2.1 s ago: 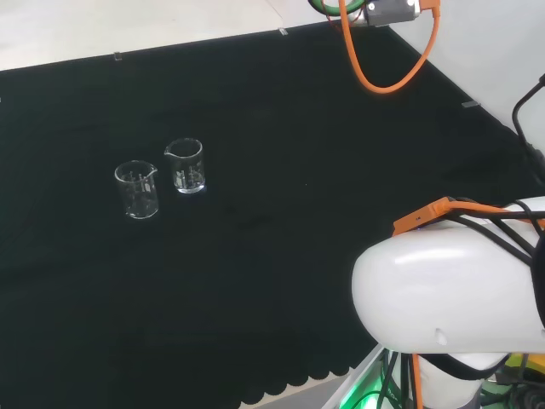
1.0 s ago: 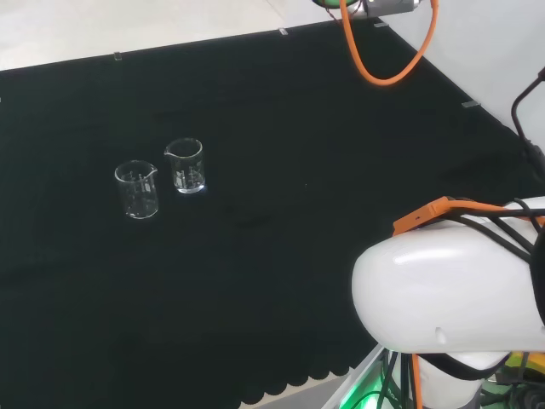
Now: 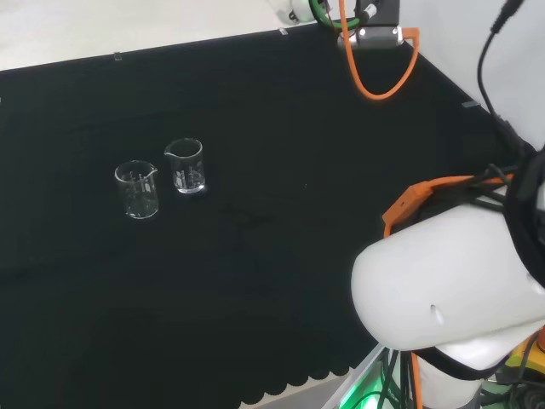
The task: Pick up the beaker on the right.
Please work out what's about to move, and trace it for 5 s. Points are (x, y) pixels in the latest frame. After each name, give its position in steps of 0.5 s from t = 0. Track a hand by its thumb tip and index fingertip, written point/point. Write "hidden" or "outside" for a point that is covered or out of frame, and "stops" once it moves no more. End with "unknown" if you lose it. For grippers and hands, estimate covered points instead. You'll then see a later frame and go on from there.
black and white robot hand: (280, 13)/(295, 0) (267, 45)/(282, 11) (260, 70)/(274, 32) (251, 88)/(262, 48) (229, 113)/(235, 76) (223, 130)/(224, 92) (221, 138)/(221, 99) (220, 144)/(218, 105) (219, 151)/(216, 113) (214, 155)/(209, 118) (209, 158)/(204, 121)

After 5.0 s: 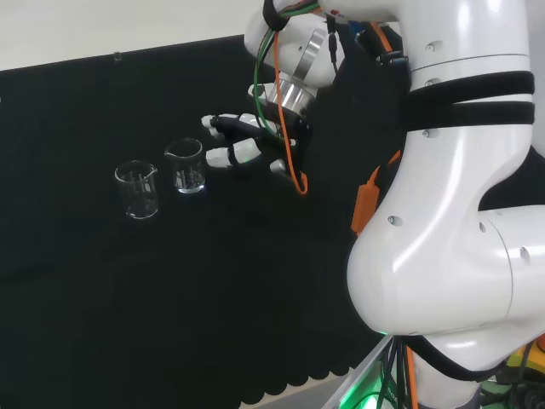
black and white robot hand: (209, 158)/(204, 121) (203, 164)/(196, 127) (200, 166)/(192, 129) (194, 169)/(186, 131) (188, 171)/(181, 132) (181, 171)/(175, 132) (181, 170)/(175, 131) (181, 170)/(175, 132) (181, 170)/(176, 133) (179, 170)/(173, 136) (177, 171)/(171, 138)

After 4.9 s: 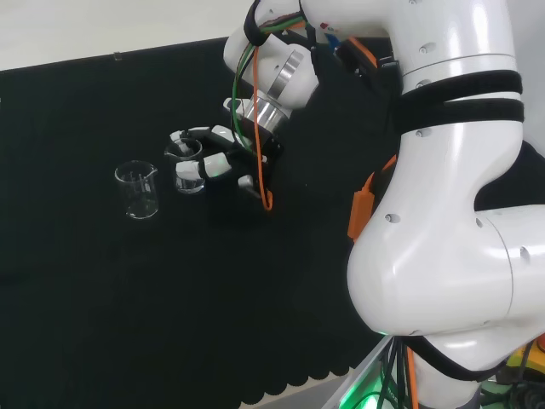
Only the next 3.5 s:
clear glass beaker: (186, 166) (186, 165) (186, 165) (185, 162) (185, 155) (185, 150) (188, 148) (191, 147)
black and white robot hand: (178, 170)/(172, 137) (176, 171)/(171, 141) (176, 171)/(171, 145) (175, 169)/(171, 144) (175, 161)/(171, 136) (175, 157)/(170, 132) (178, 156)/(172, 130) (182, 155)/(175, 129)

